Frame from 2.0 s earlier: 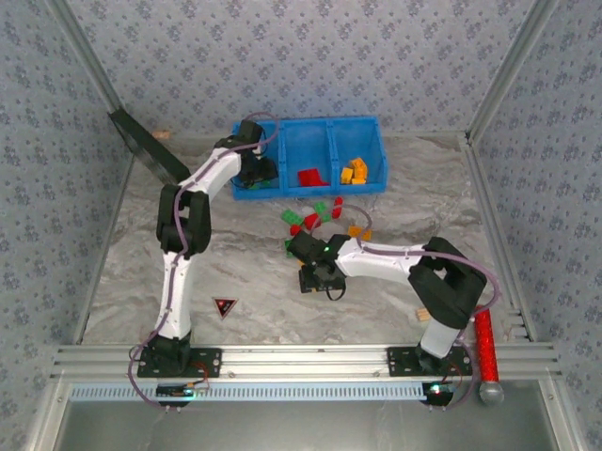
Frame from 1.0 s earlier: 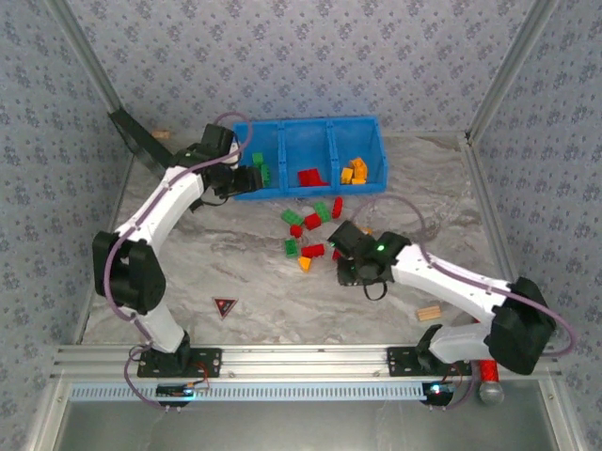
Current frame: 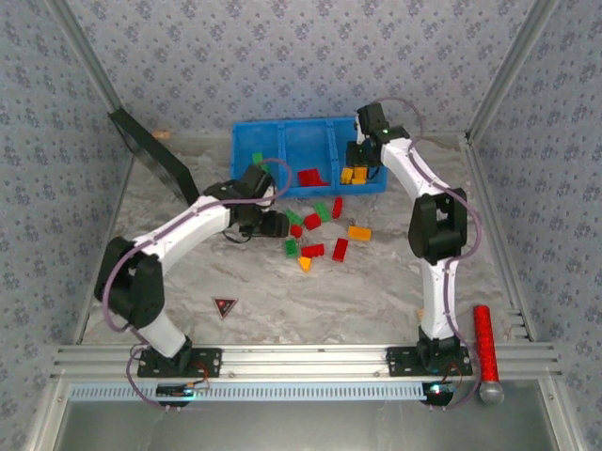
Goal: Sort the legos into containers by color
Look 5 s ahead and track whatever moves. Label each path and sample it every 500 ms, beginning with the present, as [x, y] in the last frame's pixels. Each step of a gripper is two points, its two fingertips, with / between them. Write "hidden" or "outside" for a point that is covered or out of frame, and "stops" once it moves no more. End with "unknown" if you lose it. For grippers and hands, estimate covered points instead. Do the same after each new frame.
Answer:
small red lego brick: [295, 230] hidden hidden hidden hidden hidden hidden hidden hidden hidden [309, 175]
robot's left gripper: [263, 232]/[283, 232] [286, 227]/[305, 232] [288, 229]/[306, 235] [288, 233]/[305, 240] [294, 231]/[305, 235] [294, 229]/[302, 232] [313, 166]/[322, 169] [302, 171]/[310, 172] [301, 172]/[312, 174] [300, 170]/[316, 172] [295, 138]/[315, 141]
robot's right gripper: [353, 160]/[361, 160] [349, 167]/[360, 167] [349, 167]/[366, 167] [358, 173]/[379, 172] [380, 204]/[404, 206] [380, 222]/[403, 225] [367, 224]/[390, 228] [355, 228]/[380, 233] [352, 233]/[376, 237] [356, 233]/[376, 237] [360, 232]/[371, 234]

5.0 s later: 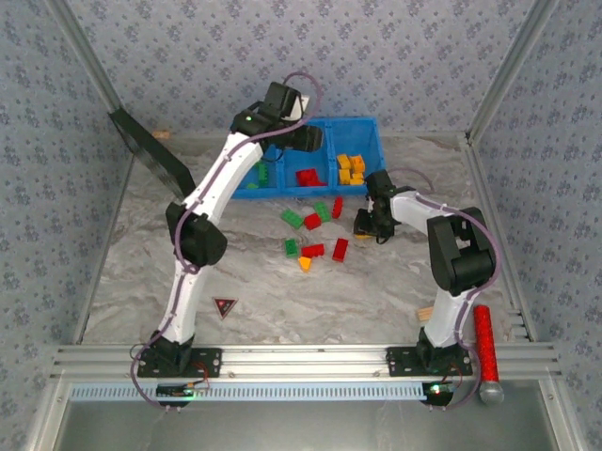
long yellow lego brick: [364, 231] [364, 227] [364, 225] [364, 225] [364, 225] [364, 225] [364, 225] [368, 227] [371, 207] hidden hidden
robot's left gripper: [295, 138]/[315, 141] [254, 199]/[276, 203] [235, 240]/[259, 239] [237, 239]/[261, 238] [240, 237]/[264, 236] [241, 238]/[265, 237] [242, 237]/[266, 236] [243, 238]/[267, 237] [251, 240]/[274, 239] [261, 236]/[283, 234] [270, 230]/[292, 228]
robot's right gripper: [360, 232]/[371, 234] [363, 214]/[373, 215] [359, 176]/[378, 178] [351, 229]/[382, 227] [350, 234]/[380, 229] [354, 234]/[377, 230] [352, 229]/[378, 223] [355, 229]/[373, 225] [368, 217]/[386, 214] [356, 164]/[375, 162] [344, 165]/[361, 162]

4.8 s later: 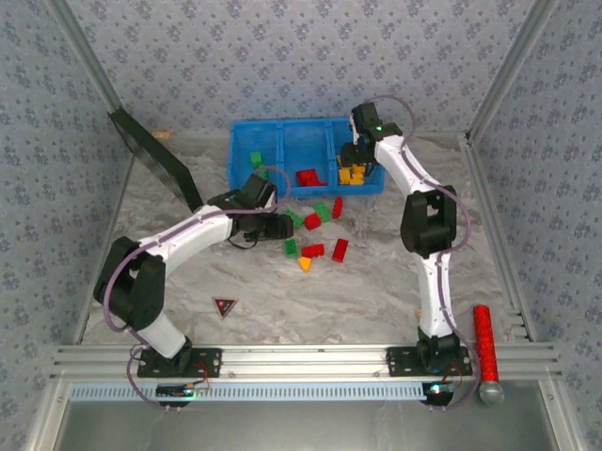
blue three-compartment bin: [306, 157] [304, 157] [302, 161] [301, 166] stops
green lego brick: [262, 175] [261, 175] [260, 181] [258, 189] [257, 191] [257, 192] [257, 192] [257, 192] hidden [257, 192] [257, 192]
green lego brick: [291, 247] [291, 247] [291, 247] [291, 247] [291, 247] [291, 247] [287, 248] [280, 245] [260, 211] [242, 185] hidden
robot's left gripper: [266, 234]/[288, 232] [273, 234]/[295, 231] [279, 241]/[301, 241] [277, 244]/[299, 245] [278, 245]/[299, 246] [279, 246]/[297, 246] [279, 246]/[294, 246] [277, 248]/[286, 248] [245, 188]/[254, 186] [240, 181]/[248, 179] [249, 183]/[258, 181]
robot's right gripper: [348, 161]/[366, 159] [344, 171]/[361, 167] [344, 176]/[366, 170] [344, 179]/[368, 173] [343, 177]/[368, 172] [350, 173]/[358, 172] [350, 173]/[357, 173] [353, 190]/[369, 192] [340, 236]/[365, 244] [331, 247]/[356, 255] [335, 251]/[352, 256]

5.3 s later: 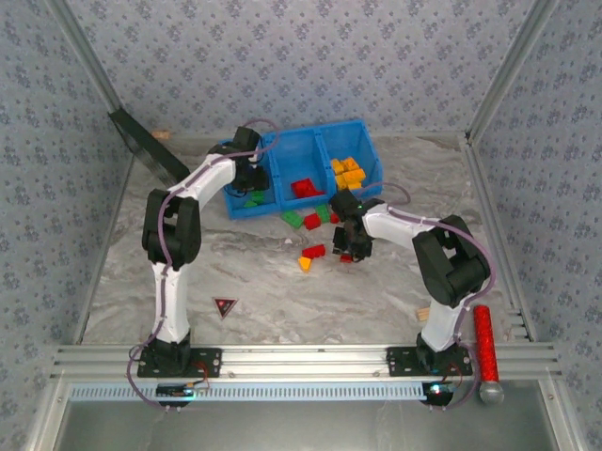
long red lego brick: [346, 251] [348, 244] hidden hidden hidden [300, 182] stops
long red lego brick: [313, 251] [313, 251] [313, 251] [313, 251] [313, 251] [313, 251] [313, 251] [313, 251] [308, 244] [303, 238] hidden
robot's left gripper: [251, 188]/[262, 187] [248, 181]/[264, 179] [241, 201]/[259, 200] [222, 237]/[241, 233] [228, 247]/[249, 243] [264, 241]/[286, 242] [306, 235]/[323, 246] [312, 247]/[326, 258] [314, 253]/[320, 257] [300, 223]/[307, 225] [302, 165]/[309, 165]
robot's right gripper: [341, 253]/[352, 255] [343, 239]/[353, 240] [327, 180]/[337, 179] [299, 173]/[307, 170] [296, 184]/[311, 178] [304, 174]/[323, 167] [367, 196]/[394, 194] [398, 225]/[426, 230] [393, 231]/[420, 237] [360, 251]/[387, 249] [330, 260]/[358, 250]

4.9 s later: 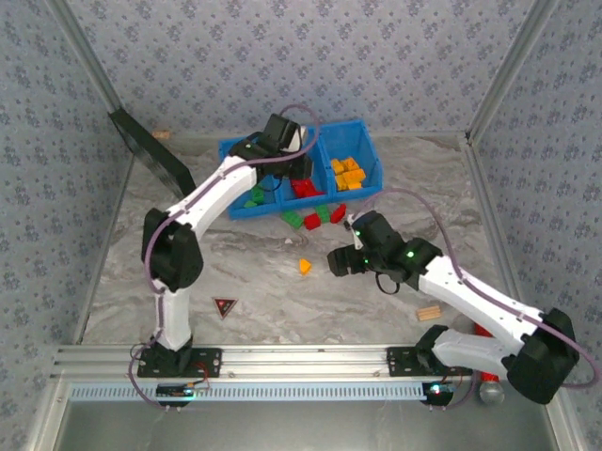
robot's left gripper: [300, 170]/[307, 170] [306, 169]/[313, 170] [302, 172]/[313, 174] [296, 159]/[312, 160] [276, 148]/[295, 151] [260, 170]/[279, 172] [254, 219]/[272, 216] [273, 235]/[291, 229] [280, 229]/[299, 221] stops
robot's right gripper: [334, 259]/[362, 250] [316, 263]/[343, 251] [305, 263]/[332, 251] [297, 265]/[323, 254] [295, 268]/[313, 260] [312, 267]/[321, 263] [355, 203]/[365, 202] [350, 169]/[359, 168] [347, 169]/[363, 167] stops

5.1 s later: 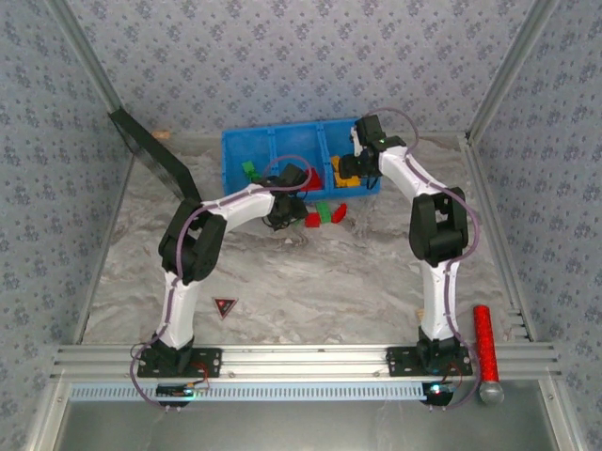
long green lego brick: [291, 217] [285, 220] [281, 223] [278, 224] [277, 224] [276, 225] [271, 229] [262, 229] [247, 197] hidden hidden
robot's left gripper: [283, 223]/[299, 215] [282, 225]/[292, 220] [270, 234]/[287, 226] [268, 232]/[285, 223] [266, 232]/[283, 221] [264, 231]/[281, 220] [267, 231]/[274, 226] [257, 242]/[265, 238] [246, 194]/[255, 191] [241, 173]/[249, 170] [247, 172]/[255, 168]
robot's right gripper: [346, 172]/[366, 170] [351, 168]/[372, 166] [346, 173]/[366, 171] [339, 177]/[359, 174] [335, 180]/[355, 177] [334, 185]/[354, 182] [344, 196]/[364, 193] [328, 215]/[348, 213] [313, 218]/[333, 217] [304, 217]/[325, 216] [302, 220]/[323, 218]

